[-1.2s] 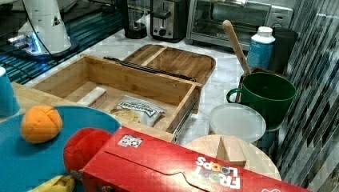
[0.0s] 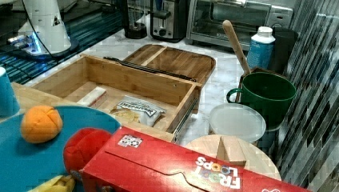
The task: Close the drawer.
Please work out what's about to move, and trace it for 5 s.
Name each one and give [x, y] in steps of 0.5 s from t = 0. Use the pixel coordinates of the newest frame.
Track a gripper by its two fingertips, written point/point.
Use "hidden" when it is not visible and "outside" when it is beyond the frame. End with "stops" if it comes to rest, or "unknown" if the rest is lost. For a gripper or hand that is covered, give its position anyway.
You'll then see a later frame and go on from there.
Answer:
wooden drawer with black handle: [121, 97] [121, 97] [121, 97] [121, 97] [121, 97] [115, 102] [106, 110] [97, 119] [89, 126] [83, 132] [76, 138]
robot gripper: [158, 9]/[160, 8] [164, 15]/[167, 14] [167, 25]/[169, 24] [163, 41]/[165, 39] [154, 60]/[156, 59] [148, 74]/[150, 72] [143, 83]/[146, 81] [138, 92]/[141, 91] [134, 100]/[137, 98] [129, 105]/[132, 104] [124, 111]/[128, 110]

